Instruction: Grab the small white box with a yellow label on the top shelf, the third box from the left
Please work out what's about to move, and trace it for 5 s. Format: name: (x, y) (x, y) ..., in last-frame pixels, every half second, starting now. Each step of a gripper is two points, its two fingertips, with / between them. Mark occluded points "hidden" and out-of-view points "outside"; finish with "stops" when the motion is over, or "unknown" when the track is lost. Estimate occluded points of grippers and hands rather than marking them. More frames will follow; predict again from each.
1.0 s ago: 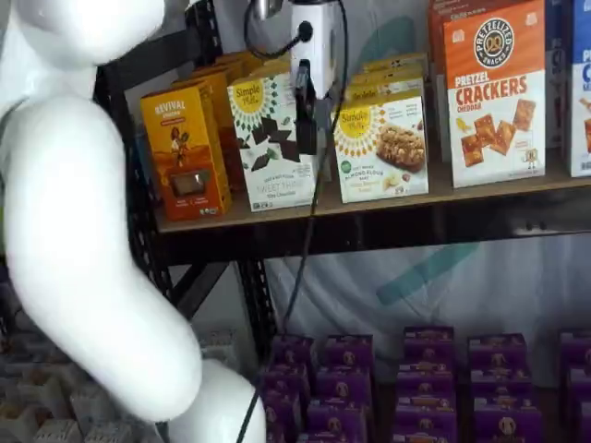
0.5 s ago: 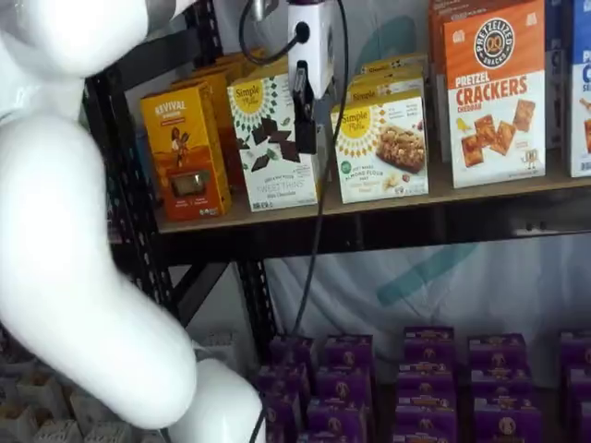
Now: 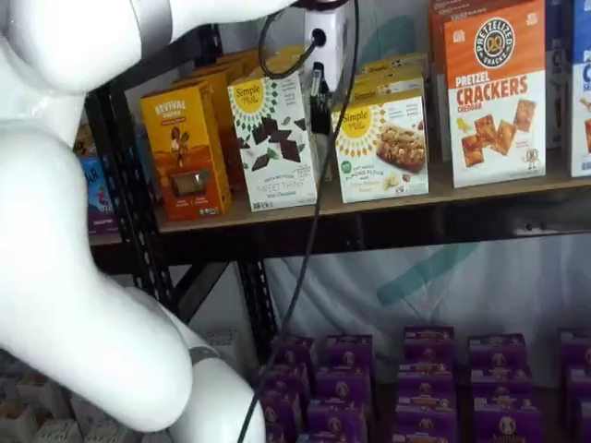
gripper: (321, 132)/(334, 88) (340, 128)/(350, 87) (350, 134)/(359, 98) (352, 141)/(360, 111) (354, 146)/(362, 122) (356, 141)/(363, 118) (358, 139)/(363, 118) (358, 143)/(363, 123) (357, 145)/(362, 128) (357, 144)/(360, 131) (356, 142)/(359, 132)

